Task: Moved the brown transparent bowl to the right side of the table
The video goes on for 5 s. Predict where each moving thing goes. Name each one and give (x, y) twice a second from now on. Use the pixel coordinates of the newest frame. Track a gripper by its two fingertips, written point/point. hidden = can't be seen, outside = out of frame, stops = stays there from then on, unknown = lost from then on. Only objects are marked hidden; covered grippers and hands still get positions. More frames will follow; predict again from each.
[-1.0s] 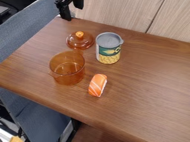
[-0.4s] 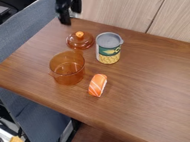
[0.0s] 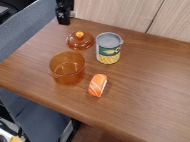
brown transparent bowl: (67, 68) (67, 68) (67, 68) (67, 68) (70, 69) (68, 69) (84, 61) (105, 51) (131, 51) (151, 76) (151, 89)
black robot gripper: (64, 24)/(69, 10) (59, 41)/(57, 27) (61, 56)/(54, 42) (66, 62)/(60, 50) (66, 61)/(64, 59) (65, 61)/(64, 59) (80, 52)/(79, 50) (99, 41)/(98, 39) (123, 39)/(122, 37) (144, 63)/(143, 61) (145, 77)/(144, 75)

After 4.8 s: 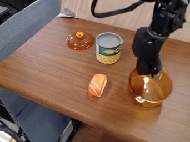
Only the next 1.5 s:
brown transparent bowl: (150, 86) (152, 92) stops
black robot gripper: (144, 74)/(143, 72) (146, 80)/(144, 75) (148, 80)/(141, 63) (149, 68)/(142, 52)

